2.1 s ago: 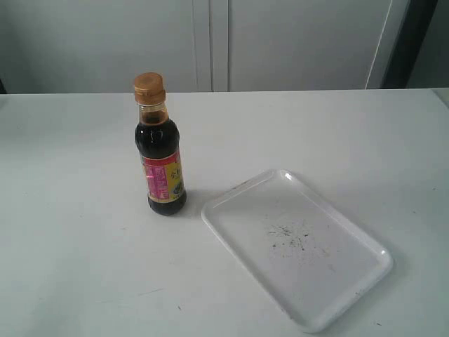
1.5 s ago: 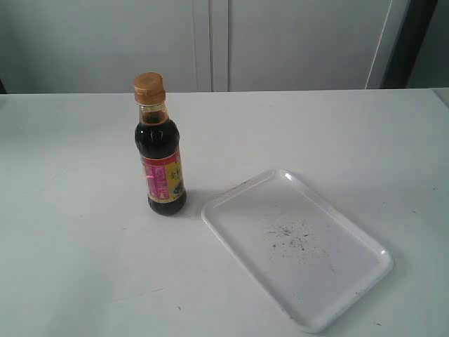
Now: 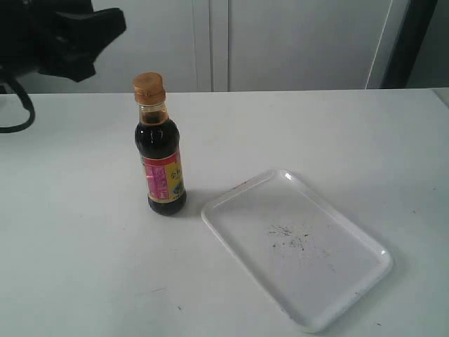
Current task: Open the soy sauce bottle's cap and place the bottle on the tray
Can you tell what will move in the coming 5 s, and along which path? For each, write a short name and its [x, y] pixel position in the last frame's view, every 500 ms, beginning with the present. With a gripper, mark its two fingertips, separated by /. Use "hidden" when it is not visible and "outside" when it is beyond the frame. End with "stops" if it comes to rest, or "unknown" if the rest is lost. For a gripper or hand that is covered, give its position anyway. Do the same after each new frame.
soy sauce bottle with orange flip cap: [160, 147] [160, 147] [160, 147] [160, 147] [160, 147] [161, 145] [163, 144] [167, 146] [168, 147] stops
robot's left gripper: [97, 3]/[131, 14] [123, 28]/[171, 44] [145, 66]/[190, 81] [150, 93]/[192, 106] [161, 133]/[199, 150] [165, 135]/[198, 153] [170, 136]/[195, 153] [174, 137]/[199, 158] [179, 139]/[202, 162] stops

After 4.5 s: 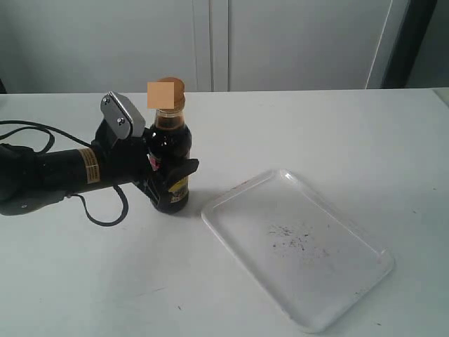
robot's right gripper: outside outside outside [333, 8]/[333, 8] [250, 59]/[250, 59] [214, 80]/[214, 80] [182, 80]/[182, 80] [173, 70]/[173, 70] [177, 81]/[177, 81] [168, 79]/[168, 79] [116, 48]/[116, 48]

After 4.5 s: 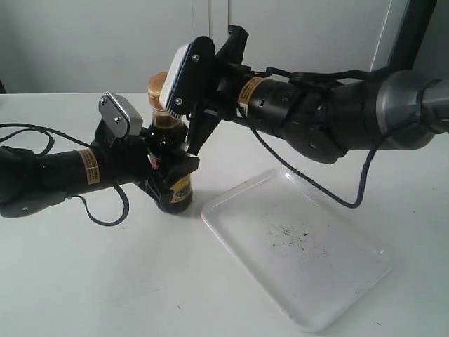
soy sauce bottle with orange flip cap: [170, 146] [170, 147] [170, 149] [170, 149] [170, 149] [170, 148] [167, 128] [186, 107] [223, 113] [263, 138] [281, 158]
robot's left gripper: [181, 138]/[204, 159] [180, 138]/[203, 160] [180, 138]/[203, 160] [180, 138]/[203, 160] [180, 138]/[203, 160] [180, 138]/[203, 160] [178, 116]/[203, 138] [180, 85]/[207, 103] [230, 106]/[260, 127] [280, 120]/[312, 146] [289, 148]/[320, 177]
robot's right gripper: [168, 78]/[168, 78] [113, 45]/[113, 45] [185, 52]/[185, 52] [263, 90]/[263, 90] [371, 118]/[371, 118] [414, 119]/[414, 119] [407, 101]/[407, 101] [402, 98]/[402, 98] [402, 98]/[402, 98] [401, 102]/[401, 102] [401, 102]/[401, 102]

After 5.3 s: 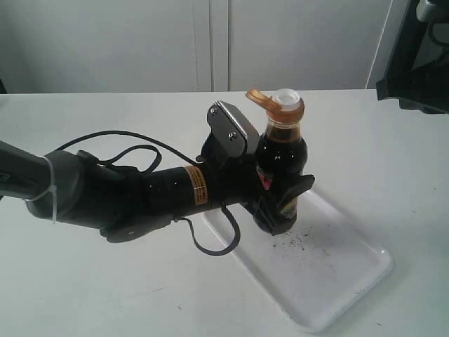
robot's left gripper: [287, 147]/[318, 175] [287, 152]/[318, 178] [284, 156]/[315, 182] [288, 158]/[318, 186] [278, 149]/[320, 190] [271, 139]/[315, 178] [258, 129]/[306, 167] [221, 116]/[273, 153] [153, 117]/[156, 118] [80, 112]/[83, 113] [14, 134]/[17, 135]
robot's right gripper: [401, 102]/[401, 102] [401, 103]/[401, 103] [401, 103]/[401, 103] [401, 104]/[401, 104] [400, 105]/[400, 105] [400, 106]/[400, 106] [400, 106]/[400, 106] [400, 105]/[400, 105] [399, 104]/[399, 104] [387, 105]/[387, 105] [416, 141]/[416, 141]

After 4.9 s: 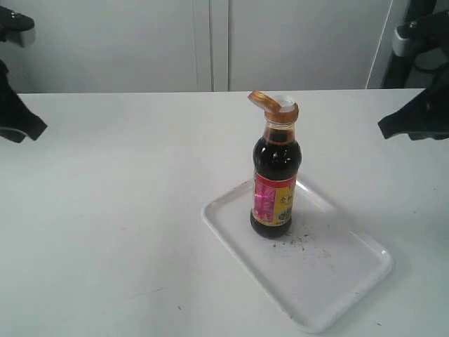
robot's left gripper: [25, 129]/[28, 130] outside outside outside outside outside outside outside outside outside outside
robot's right gripper: [409, 134]/[409, 134] [442, 164]/[442, 164] outside outside outside outside outside stops

